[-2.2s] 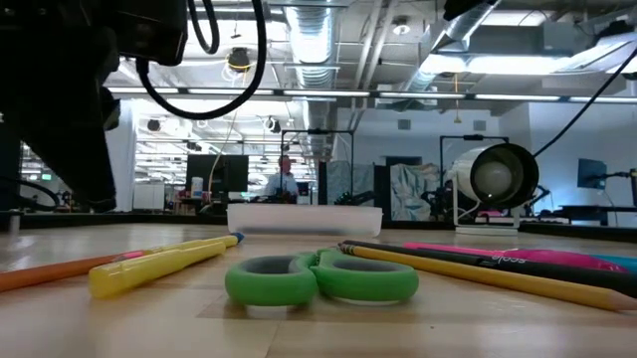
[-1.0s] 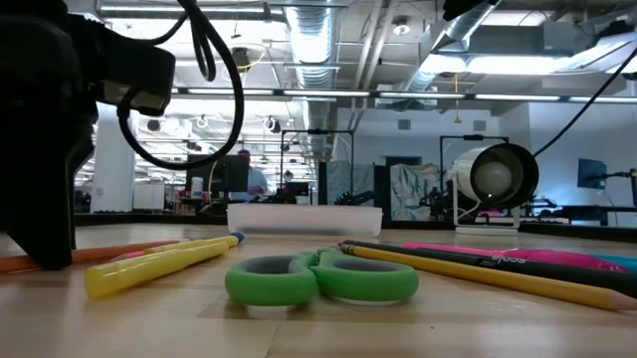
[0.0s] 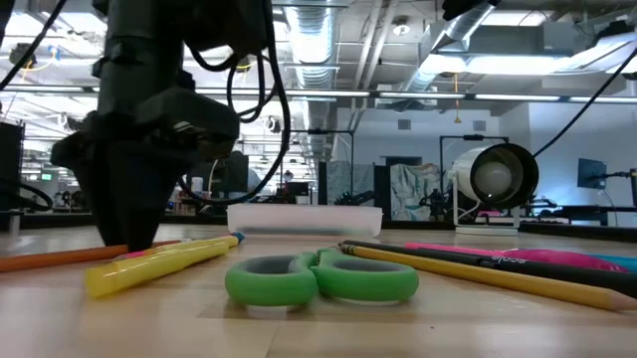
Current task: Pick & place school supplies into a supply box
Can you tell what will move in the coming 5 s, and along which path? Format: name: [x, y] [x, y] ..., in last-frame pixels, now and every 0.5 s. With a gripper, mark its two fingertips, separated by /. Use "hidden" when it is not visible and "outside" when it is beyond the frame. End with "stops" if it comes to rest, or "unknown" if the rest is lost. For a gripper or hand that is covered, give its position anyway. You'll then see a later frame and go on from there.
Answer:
orange pencil: [87, 255] [87, 255] [87, 254] [86, 254] [85, 253] [86, 252] [87, 252] [87, 252] [89, 251] [101, 249] [114, 246]
robot's left gripper: [127, 267]/[145, 272] [137, 266]/[157, 271] [118, 269]/[139, 272] [111, 273]/[129, 276] [128, 272]/[132, 273] [133, 271]/[138, 271] [137, 269]/[141, 270] [138, 269]/[143, 269] [145, 252]/[150, 253] [176, 222]/[180, 223] [228, 166]/[230, 166]

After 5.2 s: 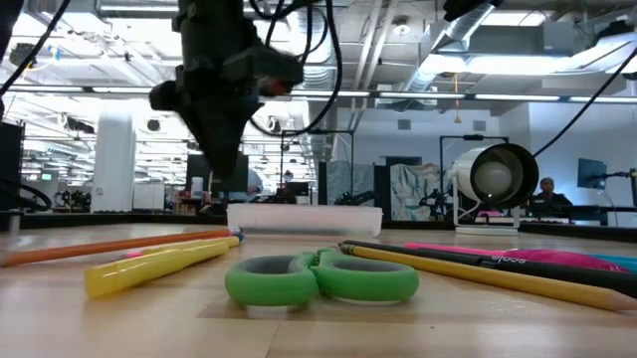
orange pencil: [119, 246] [119, 246] [119, 246] [119, 246] [119, 246] [125, 240] [130, 234] [135, 222] [158, 202] [254, 145] [302, 157]
robot's left gripper: [220, 180]/[220, 180] [197, 218]/[216, 219] [187, 227]/[206, 230] [179, 229]/[190, 231] [161, 260]/[171, 263] [165, 263]/[167, 263] [183, 245]/[184, 245] [195, 232]/[196, 232] [211, 210]/[212, 210] [294, 146]/[295, 146] [320, 152]/[321, 152]
robot's right gripper: [446, 10]/[447, 19] [448, 12]/[448, 20] [448, 12]/[448, 20] [448, 12]/[448, 20] [448, 12]/[448, 20] [448, 12]/[448, 20] [448, 12]/[448, 20] [447, 11]/[447, 19] [447, 11]/[447, 19] [446, 11]/[447, 19] outside/[453, 8]

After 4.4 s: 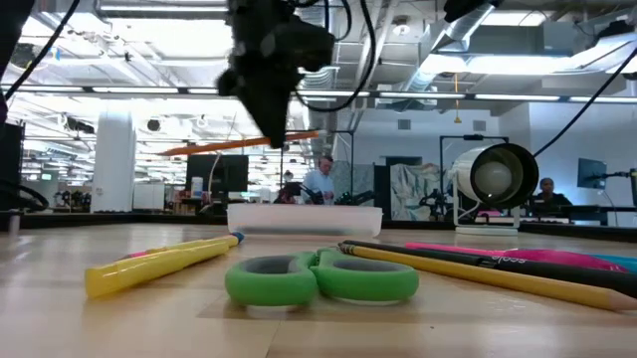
orange pencil: [242, 143] [303, 154] [300, 166] [297, 219] [297, 227] stops
robot's left gripper: [279, 147]/[279, 147] [322, 151]/[323, 151] [324, 165]/[325, 165] [317, 172]/[320, 172] [319, 171]/[322, 170] [299, 122]/[298, 120] [259, 140]/[257, 140] [252, 150]/[250, 150] [257, 149]/[255, 148] stops
robot's right gripper: [446, 11]/[447, 19] outside/[452, 10] outside/[454, 6] outside/[454, 6] outside/[460, 10] [468, 54]/[473, 72] [545, 113]/[548, 141] [604, 184]/[616, 204] [634, 212]/outside [621, 216]/outside outside

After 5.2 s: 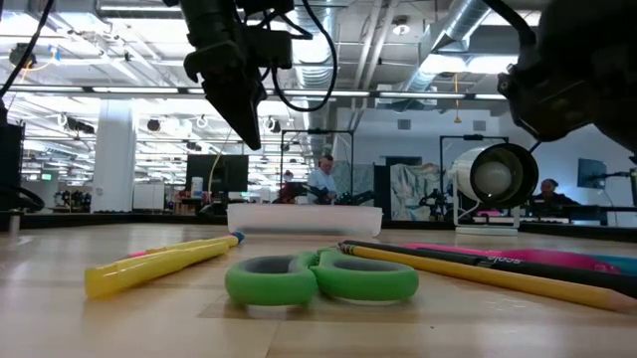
blue marker: [605, 264] [604, 262] [603, 262] [605, 258] [610, 248] [582, 211] [485, 169] [396, 155] [351, 147] [329, 167] [322, 179]
robot's left gripper: [258, 148]/[256, 148] [264, 146]/[262, 146] [264, 146]/[262, 146] [267, 145]/[265, 144] [266, 145]/[265, 144] [266, 145]/[265, 144] [251, 151]/[251, 150] [237, 94]/[239, 92] [195, 60]/[198, 58] [193, 54]/[196, 51] [190, 56]/[192, 54]
robot's right gripper: outside outside outside outside outside [633, 222]/[635, 222] [475, 169]/[478, 169] [393, 159]/[394, 160] [347, 146]/[348, 146] [329, 175]/[331, 176] [320, 182]/[322, 183]

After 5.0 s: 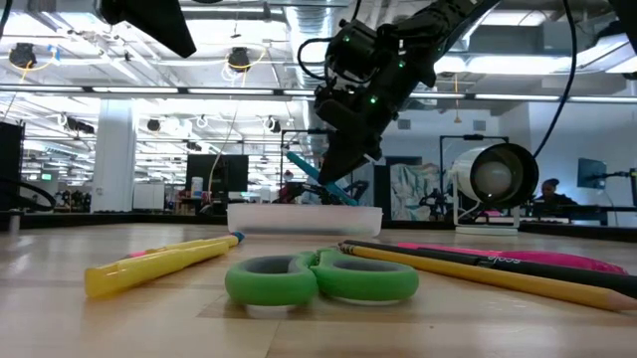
blue marker: [322, 179] [317, 223] stops
pink pencil with blue eraser: [177, 250] [177, 250] [177, 250] [177, 250] [177, 250] [177, 250] [177, 250] [177, 250] [177, 250] [177, 250] [156, 245]
robot's left gripper: [190, 56]/[192, 54] [189, 56]/[192, 54] [202, 73]/[206, 68] [203, 114]/[210, 107] [246, 179]/[254, 172] [228, 206]/[237, 200] [220, 213]/[244, 200] [218, 230]/[238, 222] [219, 241]/[240, 236] [221, 241]/[241, 237] [210, 244]/[230, 241]
robot's right gripper: [320, 182]/[322, 183] [323, 185]/[330, 187] [339, 95]/[340, 101] [415, 38]/[412, 49] [462, 32]/[456, 46] [478, 17]/[470, 33] [475, 19]/[467, 33] [472, 20]/[466, 35] stops

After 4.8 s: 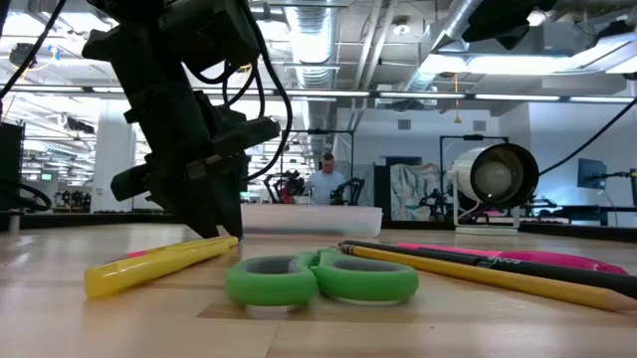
pink pencil with blue eraser: [173, 250] [129, 239] [130, 239] [129, 241] [125, 242] [122, 242] [120, 242] [167, 216] [221, 191] [245, 188] [270, 186]
robot's left gripper: [208, 245]/[227, 242] [191, 241]/[206, 242] [192, 246]/[195, 248] [207, 246]/[207, 247] [193, 249]/[193, 250] [201, 247]/[201, 247] [206, 246]/[206, 246] [249, 212]/[249, 211] [291, 182]/[292, 182] [325, 156]/[325, 156] [328, 160]/[328, 160]

